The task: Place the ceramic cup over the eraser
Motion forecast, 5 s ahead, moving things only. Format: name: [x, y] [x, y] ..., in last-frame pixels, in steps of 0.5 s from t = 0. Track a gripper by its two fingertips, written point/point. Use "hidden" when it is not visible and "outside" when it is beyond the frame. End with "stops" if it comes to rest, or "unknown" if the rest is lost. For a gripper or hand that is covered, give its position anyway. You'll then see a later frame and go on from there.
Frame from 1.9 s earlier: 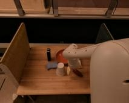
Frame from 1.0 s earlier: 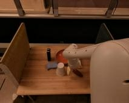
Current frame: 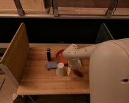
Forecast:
robot's right gripper: [70, 76]/[81, 69] [70, 78]/[81, 70] [65, 80]/[76, 72] [60, 78]/[69, 67] [61, 75]/[69, 63] [58, 76]/[66, 64] [57, 75]/[65, 63] [59, 74]/[67, 63] [60, 72]/[64, 65] [61, 69]/[61, 68] [61, 67]/[61, 66]

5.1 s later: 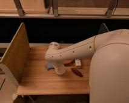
white ceramic cup: [60, 68] [61, 61] [62, 53] [63, 53] [60, 51] [55, 48] [51, 44] [51, 44] [50, 44] [49, 45] [48, 45]
robot's right gripper: [61, 66]/[61, 65] [62, 59]/[63, 59] [63, 52]/[64, 51] [64, 52]/[65, 52] [64, 45]/[65, 44] [58, 46]/[58, 45] [52, 42]/[53, 42] [51, 42]/[52, 41] [53, 43]/[53, 42] [50, 42]/[51, 41] [49, 43]/[49, 42]

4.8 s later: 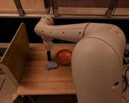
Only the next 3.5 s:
white ceramic cup: [49, 45] [48, 46] [49, 48] [50, 51] [49, 53] [48, 54] [49, 54] [49, 55]
robot's right gripper: [49, 42]/[50, 42] [49, 44]/[49, 43] [50, 45]/[51, 45] [52, 49]/[52, 48] [50, 51]/[51, 50] [49, 52]/[50, 51] [48, 53]/[51, 50] [46, 55]/[52, 47]

